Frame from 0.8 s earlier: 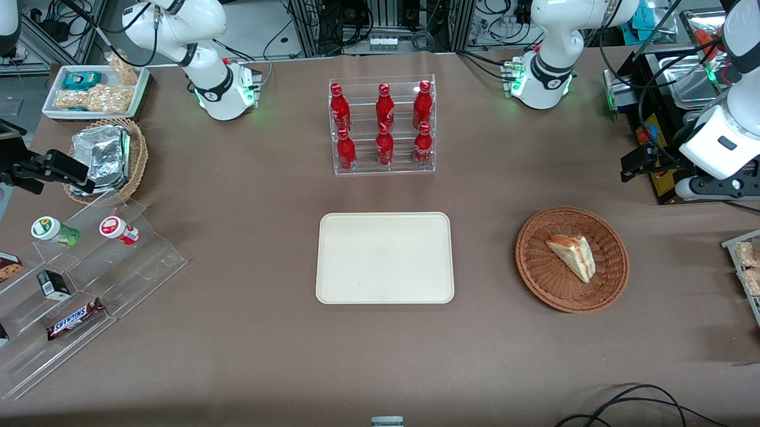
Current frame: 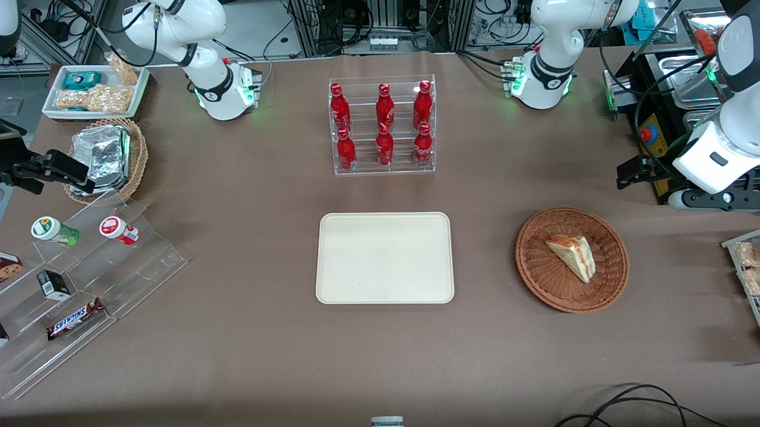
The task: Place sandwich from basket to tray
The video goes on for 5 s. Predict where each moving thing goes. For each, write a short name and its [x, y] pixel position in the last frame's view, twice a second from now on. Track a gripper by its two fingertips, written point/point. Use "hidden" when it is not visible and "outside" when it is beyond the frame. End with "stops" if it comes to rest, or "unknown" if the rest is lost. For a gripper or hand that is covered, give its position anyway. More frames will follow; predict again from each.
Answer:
triangular sandwich: [574, 255] [574, 255] [574, 255] [574, 253] [574, 248] [544, 247] [467, 252] [400, 258] [389, 260] stops
right gripper: [688, 205]/[723, 205] [648, 227]/[675, 222] [608, 249]/[628, 238] [582, 262]/[596, 249] [582, 259]/[594, 247] [550, 258]/[562, 249] [466, 260]/[481, 254] [392, 261]/[409, 259] [381, 264]/[399, 262] [404, 260]/[428, 254] [486, 258]/[518, 249]

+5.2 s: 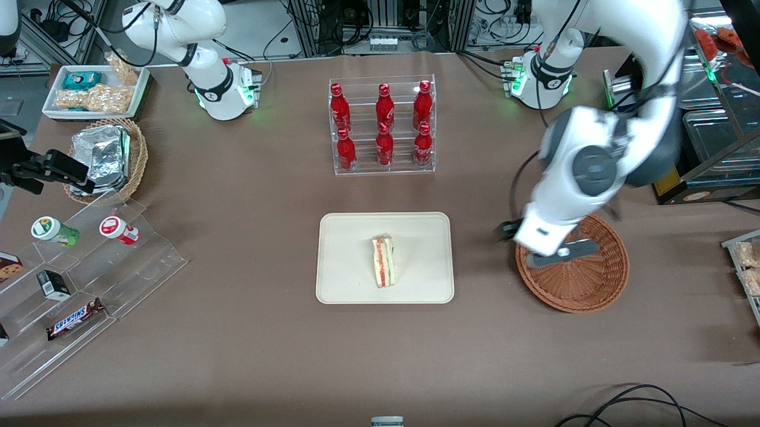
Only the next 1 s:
right gripper: [537, 263]/[570, 255] [586, 237]/[621, 231] [635, 211]/[673, 207]

